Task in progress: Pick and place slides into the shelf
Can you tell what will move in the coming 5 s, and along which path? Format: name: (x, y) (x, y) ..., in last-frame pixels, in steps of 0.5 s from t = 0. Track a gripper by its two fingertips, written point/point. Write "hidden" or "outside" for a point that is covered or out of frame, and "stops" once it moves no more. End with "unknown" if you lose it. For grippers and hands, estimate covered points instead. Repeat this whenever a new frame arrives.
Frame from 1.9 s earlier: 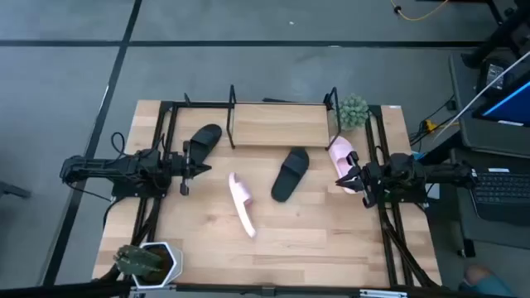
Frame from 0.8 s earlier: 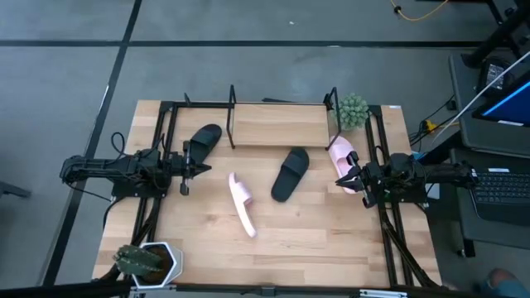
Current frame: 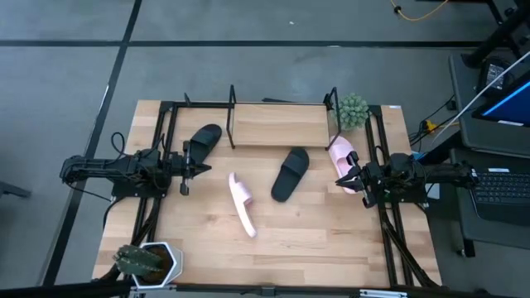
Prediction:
robot's left gripper: (212, 168)/(212, 168) (212, 168)/(212, 168) (212, 168)/(212, 168) (212, 168)/(212, 168) (212, 168)/(212, 168) (212, 168)/(212, 168) (212, 168)/(212, 168) (209, 180)/(209, 180) (211, 168)/(211, 168) (208, 163)/(208, 163) (208, 160)/(208, 160)
robot's right gripper: (337, 185)/(336, 183) (337, 185)/(336, 183) (337, 185)/(336, 183) (337, 185)/(336, 183) (337, 185)/(336, 183) (337, 185)/(336, 183) (337, 184)/(336, 182) (337, 184)/(336, 182) (334, 180)/(334, 178) (340, 170)/(339, 168) (334, 165)/(334, 164)

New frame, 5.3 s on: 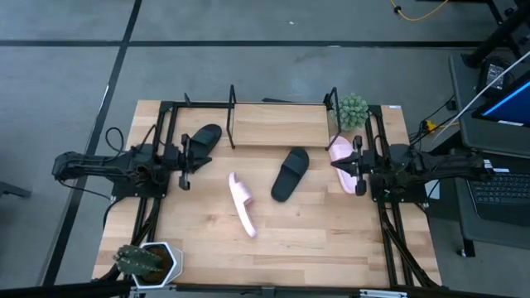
robot's left gripper: (212, 159)/(212, 159) (224, 164)/(224, 164) stops
robot's right gripper: (331, 165)/(331, 164) (329, 169)/(329, 169) (333, 163)/(333, 163) (339, 163)/(339, 163) (352, 163)/(352, 163) (348, 166)/(348, 165) (342, 164)/(343, 163) (342, 156)/(345, 150) (346, 162)/(349, 155) (342, 166)/(345, 159) (348, 166)/(350, 159)

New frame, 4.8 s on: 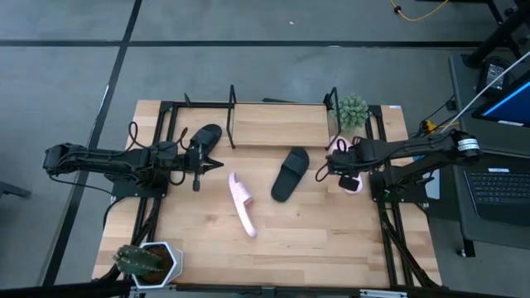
pink slide sandal: (344, 165) (344, 165) (344, 165) (344, 165) (344, 164) (344, 164) (345, 168) (344, 173) (335, 180) (326, 161) (317, 145)
robot's right gripper: (348, 167)/(350, 160) (346, 162)/(348, 155) (346, 161)/(348, 154) (346, 162)/(348, 155) (345, 160)/(347, 154) (347, 156)/(347, 156) (350, 158)/(350, 158) (350, 163)/(350, 163) (341, 167)/(341, 167) (334, 150)/(334, 150) (326, 134)/(327, 134)

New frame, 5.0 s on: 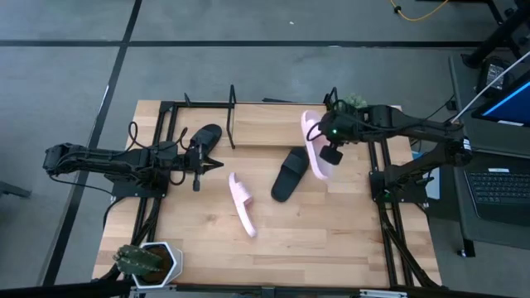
pink slide sandal: (317, 145) (312, 126) (309, 112) (311, 116) (315, 119) (316, 121) (317, 123) stops
robot's right gripper: (326, 134)/(327, 134) (321, 114)/(321, 114) (319, 100)/(319, 100) (318, 105)/(318, 105) (320, 107)/(320, 107) (321, 112)/(321, 112) (320, 111)/(320, 111) (318, 110)/(318, 110) (320, 114)/(320, 114) stops

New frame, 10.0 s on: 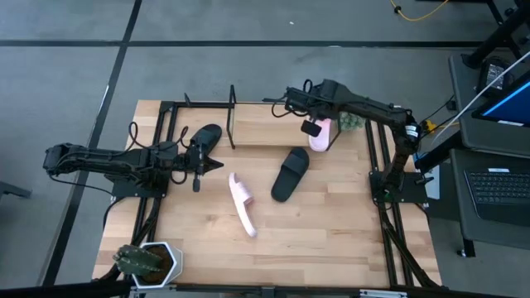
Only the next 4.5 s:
robot's left gripper: (224, 165)/(224, 165) (223, 167)/(223, 167) (224, 165)/(224, 165) (224, 163)/(224, 163) (228, 165)/(228, 165) (240, 169)/(240, 169) (245, 181)/(245, 181) (247, 179)/(247, 179) (256, 183)/(256, 183) (258, 194)/(258, 194)
robot's right gripper: (320, 110)/(321, 108) (311, 132)/(311, 131) (302, 142)/(302, 142) (299, 148)/(299, 147) (299, 159)/(299, 159) (302, 166)/(302, 166) (300, 170)/(300, 169) (316, 164)/(316, 164) (323, 168)/(323, 168) (324, 176)/(323, 175)

